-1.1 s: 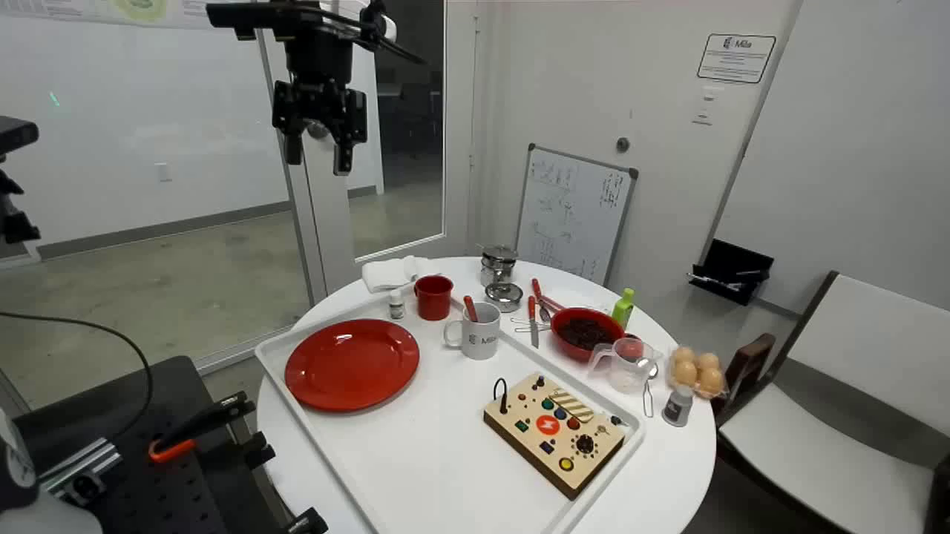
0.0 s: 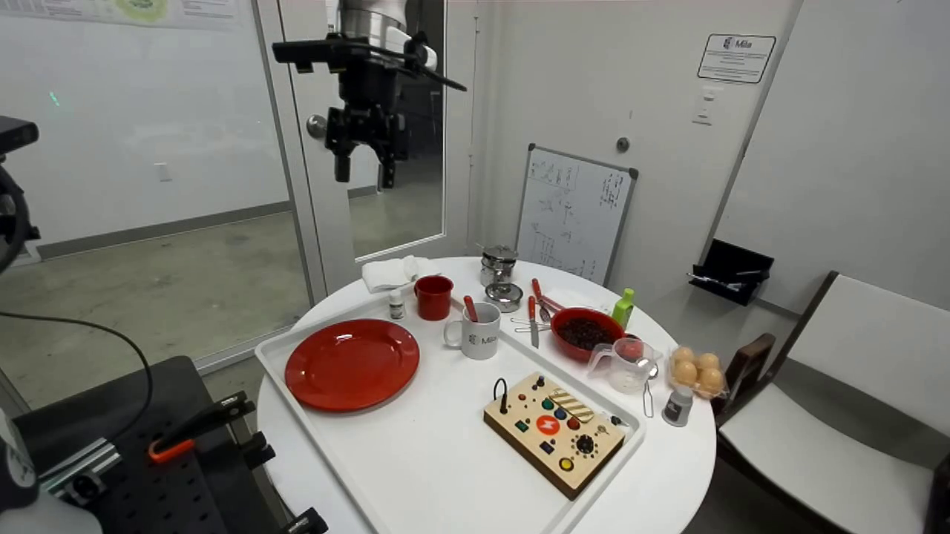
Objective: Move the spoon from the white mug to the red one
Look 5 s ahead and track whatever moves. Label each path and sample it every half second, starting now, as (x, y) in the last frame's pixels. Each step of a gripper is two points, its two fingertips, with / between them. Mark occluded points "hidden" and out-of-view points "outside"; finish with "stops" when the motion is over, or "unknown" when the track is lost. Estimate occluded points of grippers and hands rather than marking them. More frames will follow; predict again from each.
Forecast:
red-handled spoon: (475, 322) (475, 322) (475, 322) (475, 322) (475, 322) (475, 322) (475, 322) (475, 322) (477, 322) (475, 318) (476, 298)
gripper: (384, 192)/(345, 183) (466, 217)/(434, 207) (472, 237)/(444, 224) (479, 256)/(453, 238) (481, 298)/(457, 273) (478, 308)/(454, 282) (479, 313)/(456, 287) (475, 317)/(458, 296) (468, 312)/(463, 306) (466, 310)/(462, 304) (465, 289)/(460, 284)

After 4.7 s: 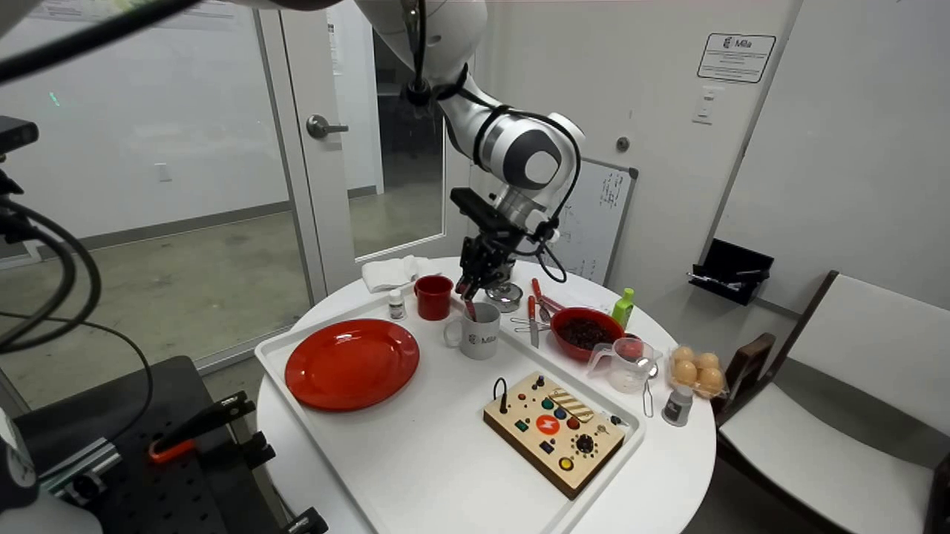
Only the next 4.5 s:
red-handled spoon: (473, 314) (478, 284) (468, 260) (460, 244) (446, 243) (427, 243) (422, 251) (429, 260) (431, 270) (433, 294)
gripper: (465, 302)/(461, 297) (470, 274)/(465, 269) (477, 240)/(471, 237) (453, 231)/(445, 229) (453, 232)/(446, 230) (423, 232)/(415, 230) (421, 242)/(413, 240) (430, 252)/(422, 249) (432, 262)/(425, 260) (440, 269)/(420, 263)

